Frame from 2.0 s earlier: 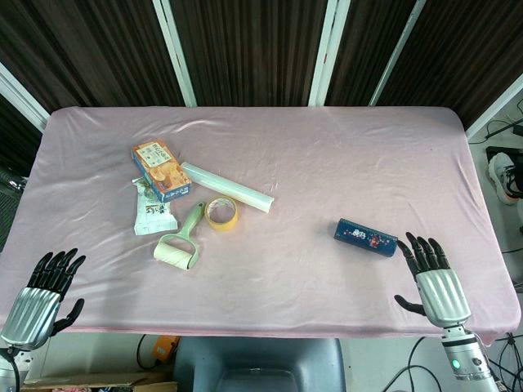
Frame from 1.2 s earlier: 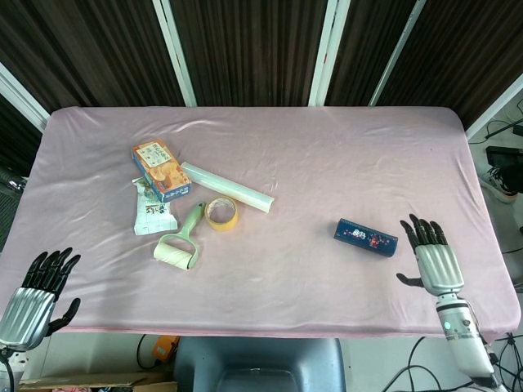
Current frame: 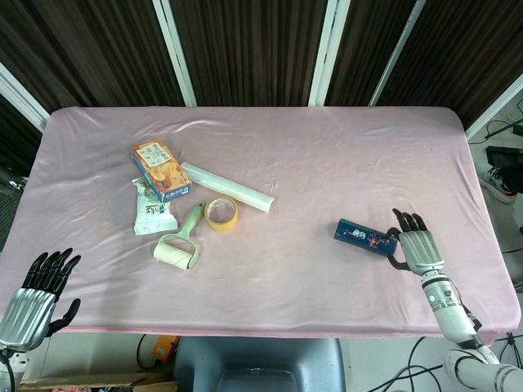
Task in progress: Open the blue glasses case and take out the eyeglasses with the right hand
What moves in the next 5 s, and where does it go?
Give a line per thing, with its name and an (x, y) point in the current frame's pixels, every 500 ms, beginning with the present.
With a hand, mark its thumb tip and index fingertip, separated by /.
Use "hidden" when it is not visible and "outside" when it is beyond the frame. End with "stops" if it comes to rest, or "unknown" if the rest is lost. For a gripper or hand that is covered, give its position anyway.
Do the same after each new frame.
blue glasses case: (365, 238) (365, 237) (366, 236) (368, 231) (368, 228) (368, 228) (368, 228) (361, 228) (328, 229) (300, 252) (306, 279)
wire-framed eyeglasses: hidden hidden hidden (366, 240) (366, 240) (366, 240) (366, 240) hidden (324, 242) (308, 259) (317, 275)
right robot hand: (389, 255)/(387, 236) (388, 254)/(386, 238) (398, 244)/(393, 232) (411, 222)/(410, 212) (407, 221)/(405, 200) (380, 230)/(375, 212) (360, 238)/(355, 223) (342, 245)/(336, 230) (314, 258)/(306, 243) (306, 291)/(292, 274) (340, 310)/(325, 294)

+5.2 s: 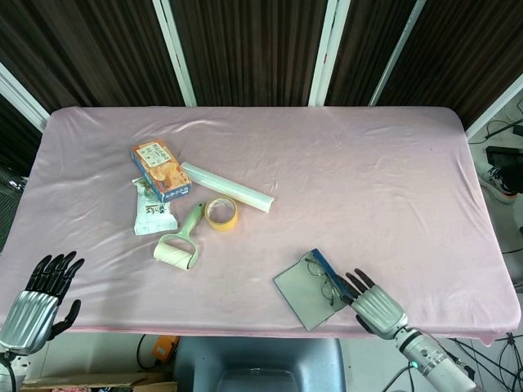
blue glasses case: (312, 289) (336, 284) (345, 278) (345, 278) (345, 278) (345, 278) (343, 276) (337, 263) (337, 252) (338, 252) (347, 240)
wire-framed eyeglasses: (324, 280) (337, 271) (337, 265) (337, 265) (336, 265) (336, 265) (334, 264) (331, 252) (332, 246) (332, 263) (337, 284)
right robot hand: (357, 316)/(343, 300) (371, 280)/(363, 264) (365, 260)/(357, 244) (351, 259)/(343, 245) (342, 259)/(335, 247) (339, 259)/(333, 248) (337, 257)/(333, 247) (335, 247)/(330, 235) (336, 237)/(332, 227) (338, 236)/(333, 225) (352, 224)/(348, 211)

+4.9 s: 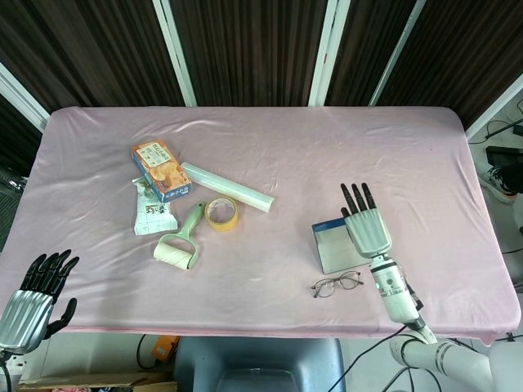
blue glasses case: (344, 242) (361, 234) stops
wire-framed eyeglasses: (337, 284) (337, 284) (337, 284) (337, 284) (337, 284) (337, 284) (337, 285) (329, 281) (291, 270) (253, 274) (246, 276)
right robot hand: (348, 225)/(344, 213) (366, 220)/(364, 203) (356, 243)/(349, 218) (345, 269)/(337, 252) (341, 278)/(334, 264) (339, 283)/(332, 271) (337, 283)/(333, 274) (328, 279)/(323, 271) (289, 271)/(284, 262) (254, 274)/(247, 261) (256, 276)/(240, 252)

